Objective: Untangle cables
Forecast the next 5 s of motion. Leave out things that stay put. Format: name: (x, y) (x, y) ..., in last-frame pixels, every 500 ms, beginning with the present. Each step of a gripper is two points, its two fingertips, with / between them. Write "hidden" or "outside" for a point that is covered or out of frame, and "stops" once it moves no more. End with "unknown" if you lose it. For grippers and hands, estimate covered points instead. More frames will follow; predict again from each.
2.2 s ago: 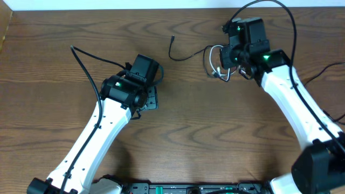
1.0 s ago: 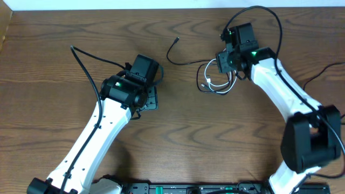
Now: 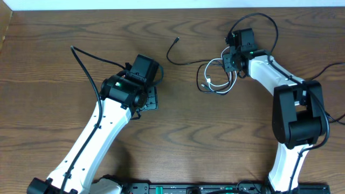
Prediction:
white cable: (221, 74) (221, 74) (221, 74) (224, 71) (230, 63) (234, 65) (234, 68) (234, 68) (234, 68) (226, 71) (211, 60)
black cable: (202, 72) (202, 72) (202, 72) (202, 68) (203, 60) (204, 56) (204, 56) (204, 57) (204, 58) (200, 59) (192, 65)
right gripper: (225, 64)/(237, 63) (225, 65)/(235, 63) (226, 66)/(232, 64) (227, 62)/(231, 61) (230, 51)/(233, 52) (230, 42)/(235, 53) (226, 53)/(238, 59) (208, 63)/(221, 64) (205, 68)/(214, 67) (201, 68)/(205, 69) (204, 45)/(205, 48)

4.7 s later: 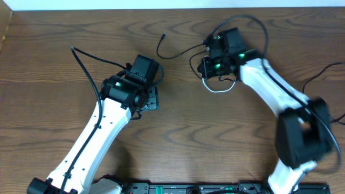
white cable: (222, 73) (203, 52) (208, 46) (211, 45) (215, 49) (220, 56) (225, 56) (225, 54) (215, 48) (209, 47) (206, 50)
black cable: (198, 60) (188, 68) (187, 74) stops
left gripper: (146, 99)/(149, 100) (146, 99)/(149, 100) (146, 99)/(149, 100) (146, 99)/(149, 100) (146, 99)/(149, 100) (146, 98)/(149, 99) (148, 97)/(151, 98) (169, 86)/(171, 88) (197, 81)/(197, 83) (216, 75)/(216, 78) (213, 61)/(213, 64)
right gripper: (199, 68)/(201, 70) (208, 30)/(209, 33) (223, 8)/(225, 7) (220, 5)/(222, 4) (220, 13)/(222, 12) (223, 25)/(225, 24) (229, 31)/(232, 32) (228, 26)/(230, 25) (212, 18)/(212, 20) (202, 22)/(202, 24) (200, 23)/(200, 25)

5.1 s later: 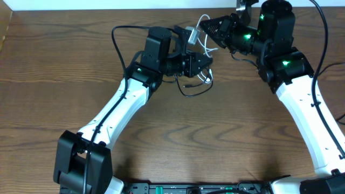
white cable: (206, 50) (205, 46) (203, 31) (203, 33) (203, 34) (202, 37) (207, 45) (227, 49) (243, 47) (254, 35) (265, 23)
black cable: (188, 72) (188, 72) (187, 72) (187, 72) (186, 73) (185, 73) (184, 75) (185, 76) (188, 76) (193, 76) (199, 75)
left gripper: (212, 59)/(212, 61) (200, 50)/(200, 53) (200, 50)/(200, 52) (203, 50)/(203, 52) (199, 47)/(199, 49) (194, 50)/(194, 52) (180, 70)/(180, 72) (168, 81)/(168, 84) (159, 89)/(159, 92) (152, 90)/(154, 92) (146, 92)/(149, 93)
right gripper: (200, 23)/(200, 25) (200, 19)/(200, 20) (202, 0)/(204, 0) (206, 0)/(207, 0) (204, 0)/(206, 0) (207, 3)/(208, 2) (225, 15)/(226, 13) (244, 23)/(244, 21) (265, 24)/(266, 22) (291, 13)/(292, 11) (317, 2)/(319, 0)

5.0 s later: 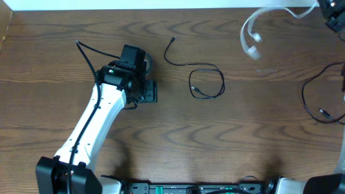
white cable: (265, 23) (272, 33) (285, 45) (314, 61) (330, 85) (325, 90) (318, 96) stops
right gripper: (317, 2)/(319, 0) (308, 0)/(309, 0) (303, 18)/(303, 16) (334, 31)/(335, 29) outside outside (297, 34)/(313, 26) (238, 44)/(259, 42) (216, 58)/(236, 56) (209, 62)/(225, 58) (203, 65)/(214, 60)

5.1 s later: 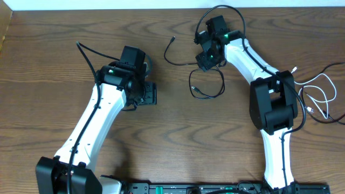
black cable: (199, 75) (209, 67) (220, 59) (267, 59) (316, 66) (316, 70) (309, 75) stops
left gripper: (146, 94)/(149, 95) (146, 94)/(149, 95) (146, 94)/(149, 95) (146, 94)/(149, 95) (146, 94)/(149, 95) (146, 94)/(149, 95) (144, 92)/(148, 93) (140, 89)/(148, 90) (115, 98)/(137, 97) (102, 112)/(135, 106) (98, 122)/(133, 116)
right gripper: (202, 66)/(211, 60) (216, 57)/(223, 53) (230, 48)/(234, 46) (287, 40)/(290, 39) (342, 41)/(344, 42) outside (323, 52)/(335, 54) (280, 51)/(309, 54) (252, 71)/(285, 72) (243, 92)/(279, 93) (243, 102)/(280, 103)

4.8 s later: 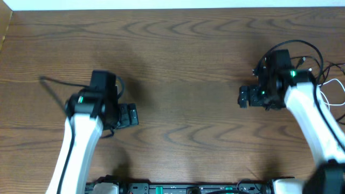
left gripper: (100, 120)/(134, 114) (96, 125)/(130, 118) (91, 131)/(126, 122) stops
right gripper: (241, 99)/(278, 100) (244, 106)/(282, 107) (247, 112)/(285, 114) (248, 115)/(286, 117) (251, 103)/(290, 106) (263, 91)/(299, 94) (261, 97)/(295, 97) (256, 105)/(290, 102) (253, 109)/(287, 105) stops

